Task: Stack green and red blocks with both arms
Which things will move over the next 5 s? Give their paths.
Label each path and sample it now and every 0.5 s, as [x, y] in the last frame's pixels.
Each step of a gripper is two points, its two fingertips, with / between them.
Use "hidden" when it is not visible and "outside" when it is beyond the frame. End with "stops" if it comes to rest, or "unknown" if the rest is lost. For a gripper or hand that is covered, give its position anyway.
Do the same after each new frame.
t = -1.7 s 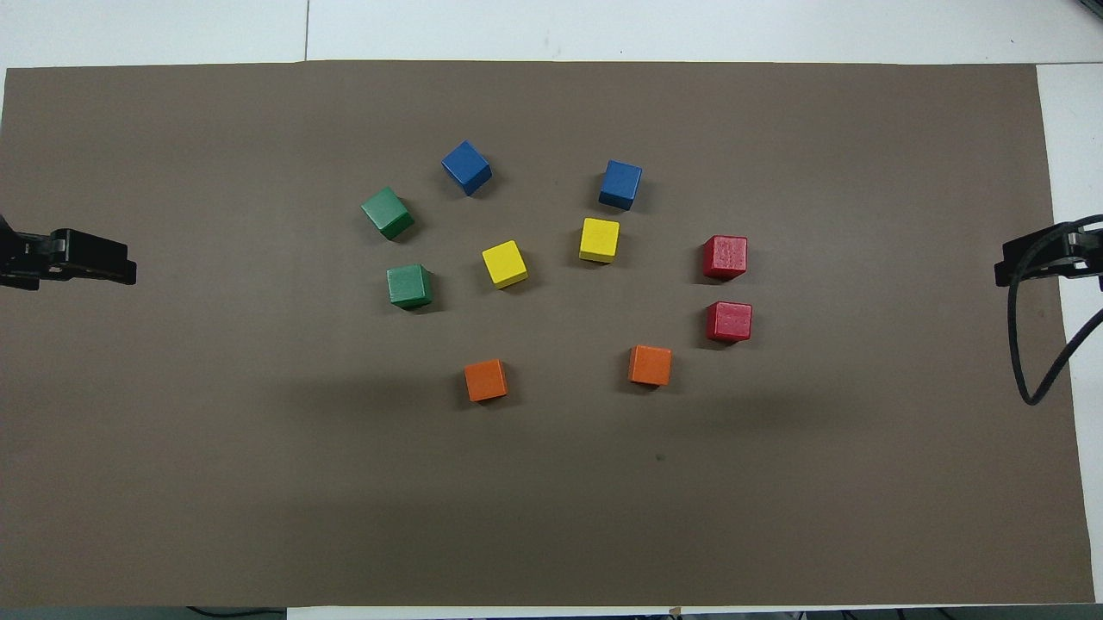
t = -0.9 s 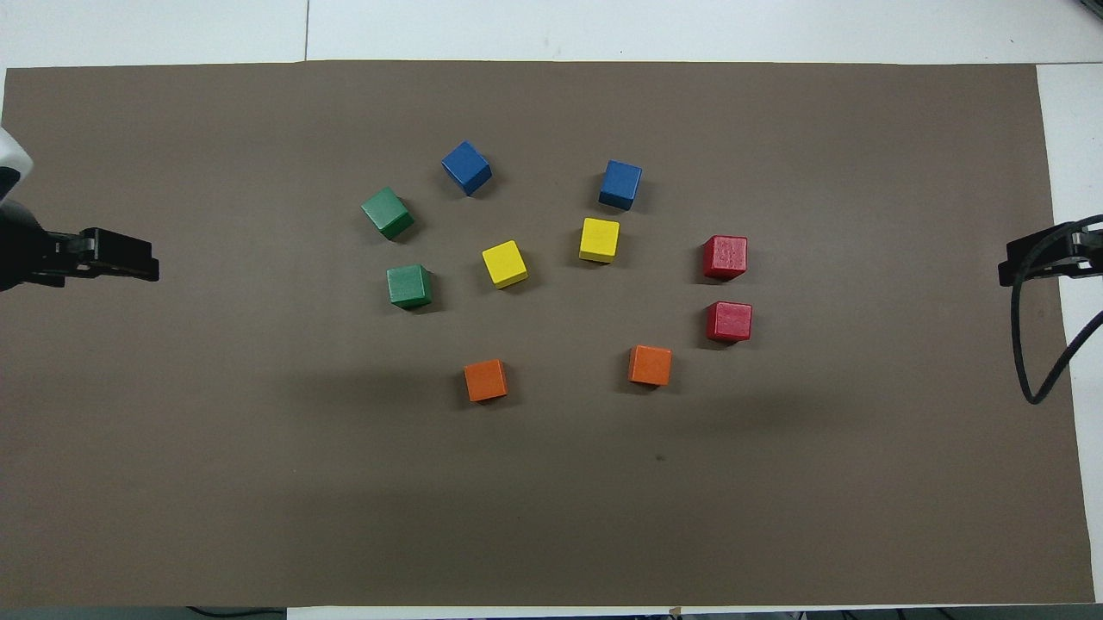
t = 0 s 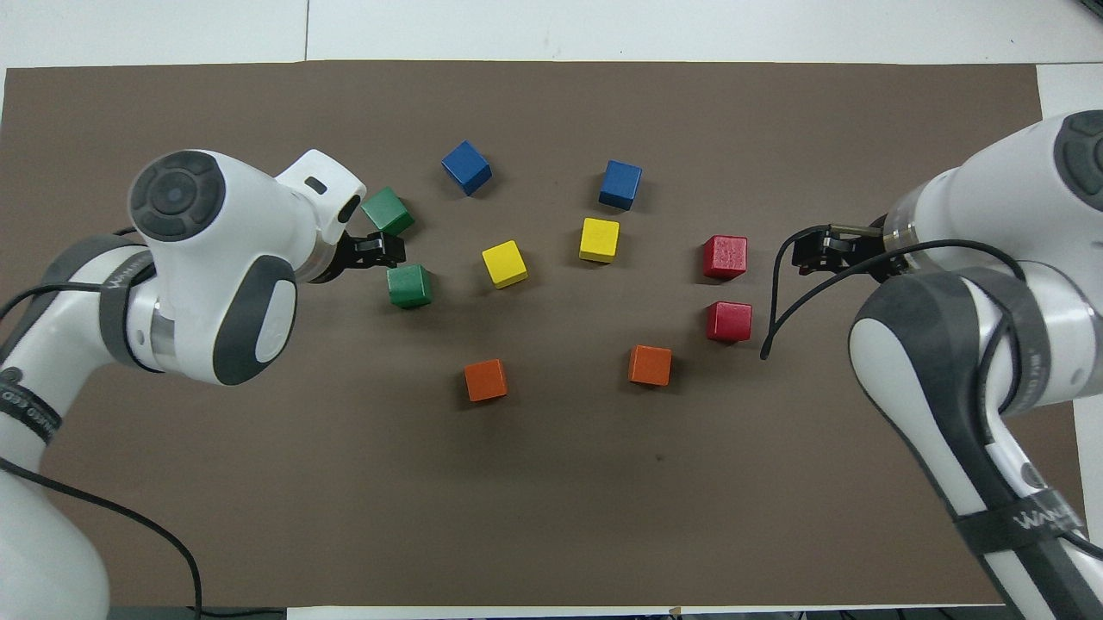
green block: [408, 286] [408, 286] [408, 286] [412, 287] [398, 279] [269, 273] [147, 285] stops
red block: [729, 322] [729, 322] [729, 322] [729, 322] [729, 322] [727, 321] [731, 319] [774, 298] [861, 279] [912, 272] [894, 285]
robot's left gripper: [390, 256]/[326, 267] [435, 262]/[377, 277] [436, 269]/[380, 285] [433, 274]/[393, 287] [432, 276]/[400, 286] [291, 250]/[254, 259] [148, 280]/[112, 285] [162, 291]/[128, 292] [165, 290]/[131, 291] [166, 286]/[110, 284] [192, 227]/[126, 238]
robot's right gripper: [878, 281]/[803, 266] [811, 299]/[744, 279] [784, 303]/[721, 284] [766, 308]/[705, 291] [761, 317]/[702, 301] [756, 326]/[697, 311] [758, 329]/[713, 318] [790, 304]/[754, 297] [947, 267]/[907, 267] [930, 270]/[892, 272] [913, 285]/[877, 286]

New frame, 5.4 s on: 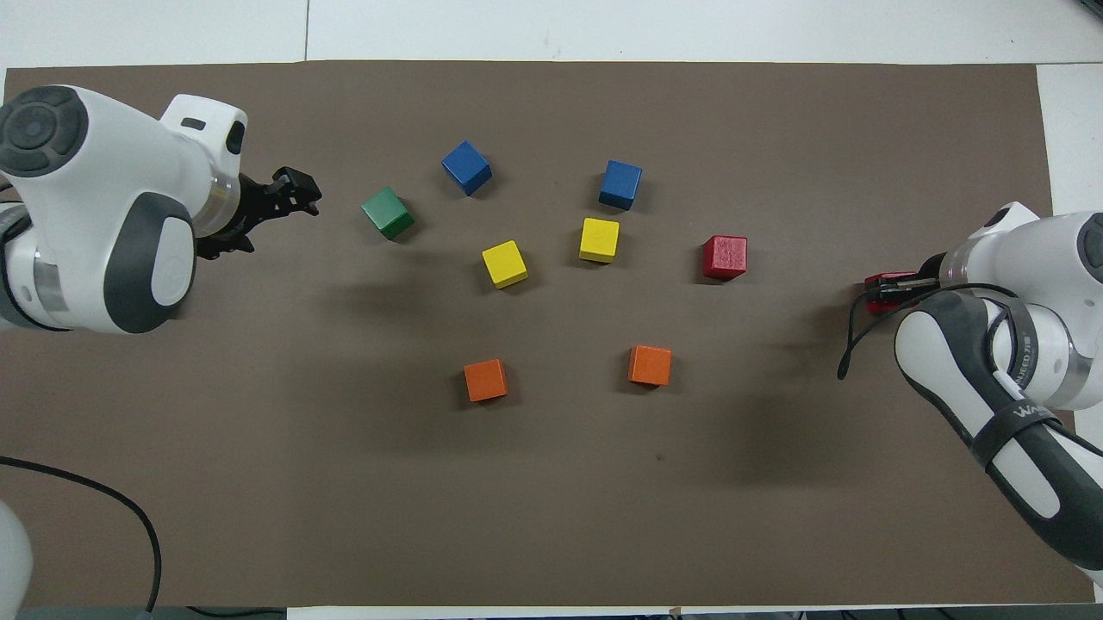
green block: [388, 214] [388, 214] [388, 214] [388, 214] [390, 214] [392, 216] [393, 218] [385, 218] [323, 222] [163, 243] [106, 275]
robot's left gripper: [306, 206]/[247, 240] [376, 187]/[331, 232] [372, 164]/[338, 215] [379, 160]/[346, 211] [404, 166]/[368, 213] [395, 187]/[359, 223] [402, 193]/[369, 227] [398, 199]/[375, 223] [356, 200]/[328, 220] [176, 239]/[135, 243] [139, 271]/[102, 266]
robot's right gripper: [908, 291]/[872, 293] [905, 294]/[870, 296] [902, 295]/[867, 297] [910, 292]/[864, 294] [938, 273]/[874, 276] [862, 262]/[796, 258] [806, 266]/[743, 250] [782, 259]/[719, 245] [773, 259]/[710, 250] [763, 259]/[703, 251] [754, 260]/[695, 253]

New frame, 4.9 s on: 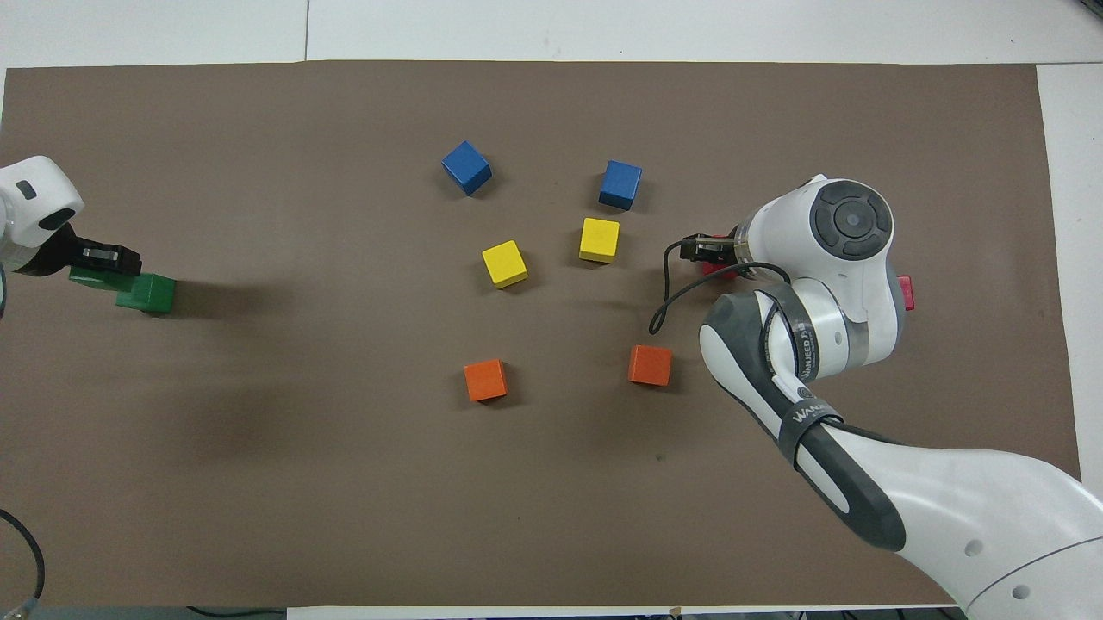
green block: [103, 272] [114, 284] stops
red block: [726, 257] [726, 255] [753, 245] [843, 242] [889, 252] [900, 271] [904, 287] stops
robot's left gripper: [131, 265]/[93, 261] [141, 276]/[103, 272] [147, 280]/[111, 278] [149, 281]/[113, 278] [148, 280]/[112, 275] [150, 280]/[105, 273] [152, 277]/[89, 266] [111, 235]/[40, 228] [104, 221]/[23, 228] [80, 254]/outside [137, 261]/[49, 272]
robot's right gripper: [756, 260]/[696, 253] [741, 260]/[705, 256] [761, 253]/[726, 249] [887, 240]/[847, 241] [906, 254]/[868, 255] [921, 271]/[884, 271] [920, 289]/[883, 289] stops

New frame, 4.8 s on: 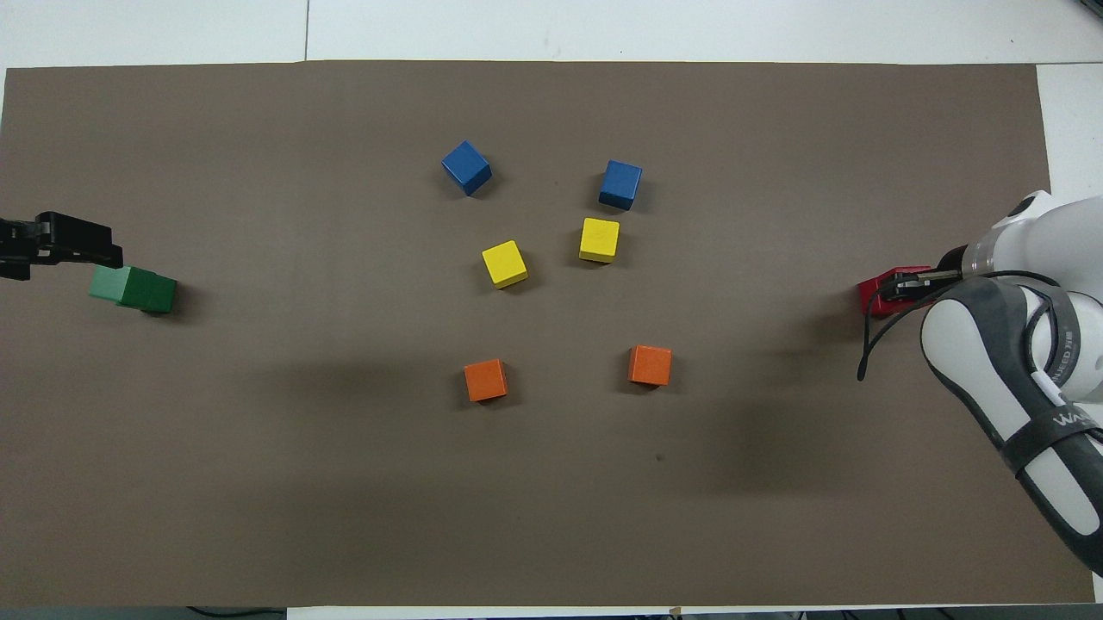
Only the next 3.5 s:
robot's left gripper: [112, 256]/[25, 269] [124, 267]/[34, 279] [123, 271]/[33, 282] [126, 270]/[35, 281] [123, 276]/[33, 287] stops
robot's right gripper: [922, 291]/[886, 292] [922, 291]/[886, 292] [941, 289]/[877, 291] [966, 263]/[896, 267] [1048, 284]/[962, 288] [1087, 292]/[995, 295] [1073, 294]/[980, 296] [1085, 293]/[992, 294]

